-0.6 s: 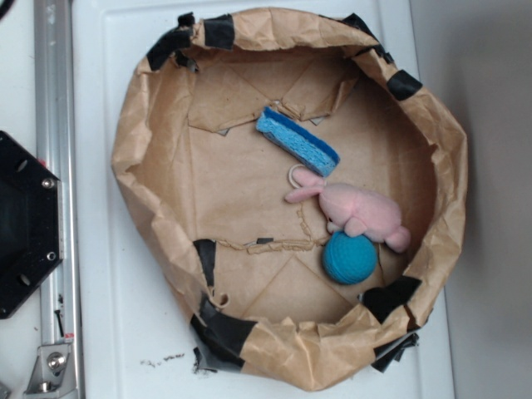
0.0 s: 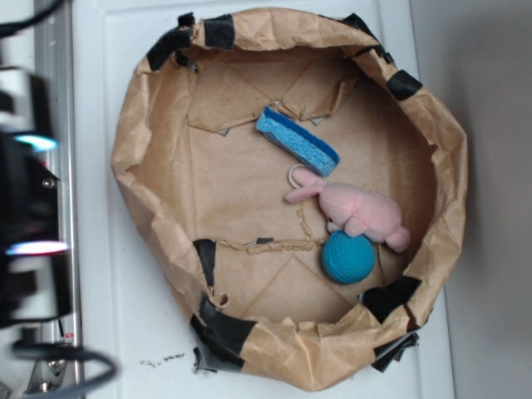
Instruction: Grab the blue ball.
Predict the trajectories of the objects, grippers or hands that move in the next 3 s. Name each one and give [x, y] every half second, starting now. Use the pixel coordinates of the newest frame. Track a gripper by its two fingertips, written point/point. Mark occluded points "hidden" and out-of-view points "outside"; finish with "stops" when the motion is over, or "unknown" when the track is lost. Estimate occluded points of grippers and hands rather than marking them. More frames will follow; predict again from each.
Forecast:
blue ball: [348, 257] [348, 257] [348, 257] [348, 257] hidden hidden [269, 156]
pink plush bunny: [356, 209] [356, 209] [356, 209] [364, 208] [389, 205] [384, 204] [382, 204]
robot's right gripper: [45, 154]/[52, 287] [296, 150]/[298, 246] [321, 180]/[325, 261] [341, 217]/[356, 294] [365, 212]/[373, 264] [326, 186]/[326, 237] [239, 120]/[259, 176]

